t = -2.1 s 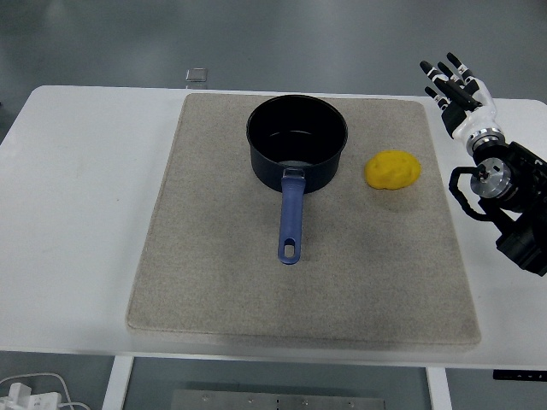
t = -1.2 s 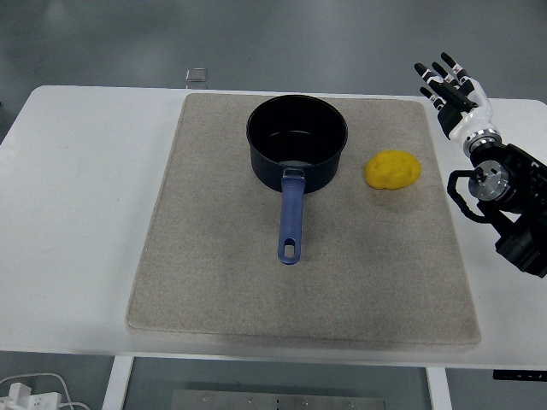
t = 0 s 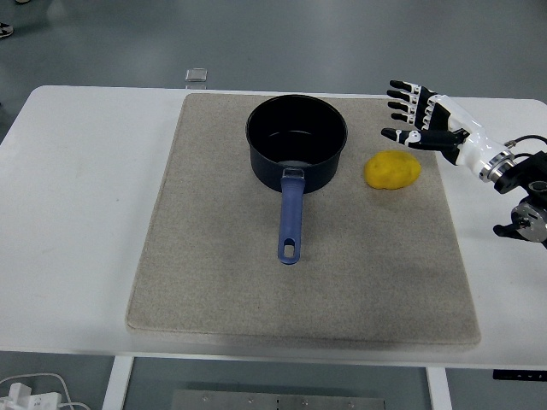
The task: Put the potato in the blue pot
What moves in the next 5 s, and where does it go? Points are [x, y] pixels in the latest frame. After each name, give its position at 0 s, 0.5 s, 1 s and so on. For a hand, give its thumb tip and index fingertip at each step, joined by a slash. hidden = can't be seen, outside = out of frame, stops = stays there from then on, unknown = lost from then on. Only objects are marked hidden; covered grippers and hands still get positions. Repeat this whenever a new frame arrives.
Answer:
yellow potato: [392, 170] [392, 170] [392, 170] [392, 170] [392, 170] [392, 171] [394, 174] [397, 173] [398, 154] [380, 121] [335, 102]
robot hand: [383, 132]/[391, 83] [371, 170]/[369, 113] [376, 184]/[370, 128] [380, 185]/[374, 129] [392, 190]/[387, 134] [386, 191]/[379, 143] [383, 191]/[376, 155] [385, 186]/[380, 154] [386, 167]/[380, 135] [368, 135]/[361, 101] [323, 117]/[316, 81]

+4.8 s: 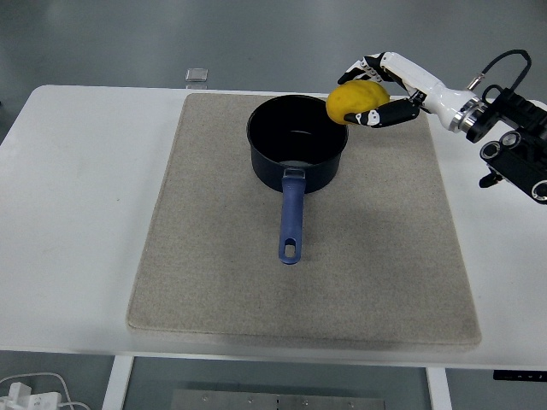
yellow potato: [357, 102] [305, 101] [295, 103] [288, 107] [297, 118] [298, 128] [301, 122] [304, 121] [283, 133] stops
robot hand: [345, 117]/[338, 81] [293, 116]/[286, 80] [282, 118]/[275, 82] [275, 122]/[268, 86] [284, 133]/[278, 98] [286, 142]/[281, 108] [288, 134]/[285, 100] [290, 130]/[291, 96] [290, 129]/[295, 73] [298, 105]/[314, 51] [330, 71]/[352, 40]

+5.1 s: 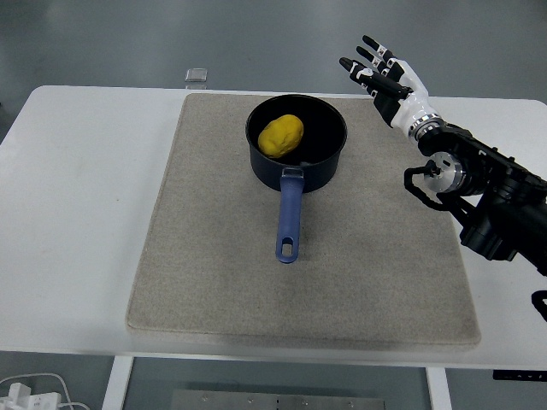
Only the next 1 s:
robot hand: [341, 61]/[364, 38] [367, 50]/[384, 45] [399, 47]/[418, 43]

